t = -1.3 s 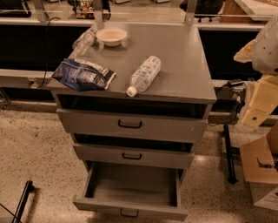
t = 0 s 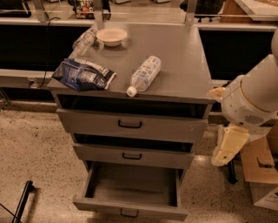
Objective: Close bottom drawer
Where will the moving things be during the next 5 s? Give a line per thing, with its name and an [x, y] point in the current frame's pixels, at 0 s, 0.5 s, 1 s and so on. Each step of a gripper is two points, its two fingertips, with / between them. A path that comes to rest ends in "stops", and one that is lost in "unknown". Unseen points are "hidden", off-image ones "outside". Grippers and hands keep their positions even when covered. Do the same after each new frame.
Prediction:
robot gripper with yellow fingers: [208, 94]/[216, 163] [196, 112]/[200, 177] [188, 132]/[190, 192] [182, 151]/[184, 208] [177, 171]/[178, 221] [169, 186]/[172, 221] [167, 183]/[169, 221] [164, 180]/[165, 221] [161, 182]/[162, 221] [158, 188]/[158, 221] [154, 193]/[154, 216]

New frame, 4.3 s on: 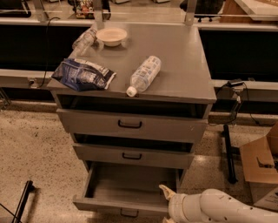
gray drawer with black handle: [132, 192] [132, 192] [132, 192] [132, 192] [132, 192] [132, 192] [132, 192] [132, 192] [132, 189] [132, 182] [134, 171]
robot gripper with yellow fingers: [159, 186]/[160, 221] [155, 191]/[155, 218] [151, 196]/[151, 212] [147, 205]/[146, 210] [144, 216]/[144, 218] [144, 221]/[144, 221] [143, 218]/[143, 220] [142, 215]/[142, 217] [142, 210]/[142, 212] [144, 201]/[144, 202] [147, 186]/[146, 187]

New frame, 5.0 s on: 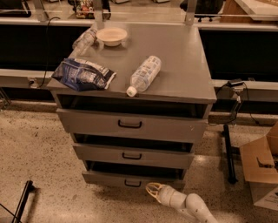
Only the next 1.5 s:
robot gripper with yellow fingers: [147, 186]/[146, 187] [145, 183]/[144, 185] [146, 180]/[146, 182] [148, 178]/[147, 180]

